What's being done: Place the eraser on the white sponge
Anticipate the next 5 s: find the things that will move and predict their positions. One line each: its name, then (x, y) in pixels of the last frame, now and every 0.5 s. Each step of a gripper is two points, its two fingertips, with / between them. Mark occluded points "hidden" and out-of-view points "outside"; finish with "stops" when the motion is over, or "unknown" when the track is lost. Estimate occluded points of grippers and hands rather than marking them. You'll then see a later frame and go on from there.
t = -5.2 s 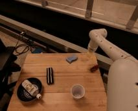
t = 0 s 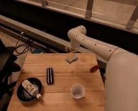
robot's right gripper: (69, 62)/(73, 51) (67, 62)/(73, 52) (62, 62)/(67, 51) (49, 64)/(55, 54) (47, 67)/(54, 56) (47, 68)/(54, 58) (46, 69)/(53, 59) (45, 70)/(52, 60) (44, 71)/(51, 61) (43, 73)/(50, 63) (44, 73)/(52, 64)

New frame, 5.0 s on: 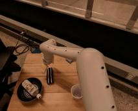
black eraser with white stripes: (50, 76) (50, 76) (51, 76) (51, 75) (51, 75) (52, 75) (52, 75) (52, 75) stops
robot's right gripper: (44, 73)/(52, 64) (45, 75)/(54, 67) (45, 76)/(54, 68) (45, 76)/(54, 68) (44, 76)/(54, 67) (41, 76)/(51, 69) (41, 80)/(51, 72) (44, 77)/(49, 74) (45, 76)/(47, 74) (46, 72)/(48, 71) (50, 70)/(52, 69)

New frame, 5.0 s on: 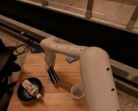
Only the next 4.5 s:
black eraser with white stripes: (53, 75) (55, 72) (58, 70) (60, 67) (62, 65) (65, 63) (67, 60) (69, 58) (70, 56) (71, 57)
robot's right gripper: (50, 70)/(52, 69) (54, 64)/(56, 62) (58, 60)/(59, 59) (60, 58)/(62, 57) (64, 56)/(66, 55) (66, 55)/(67, 54) (67, 54)/(68, 53) (68, 53)/(69, 52) (68, 51)/(70, 51) (69, 52)/(71, 51)

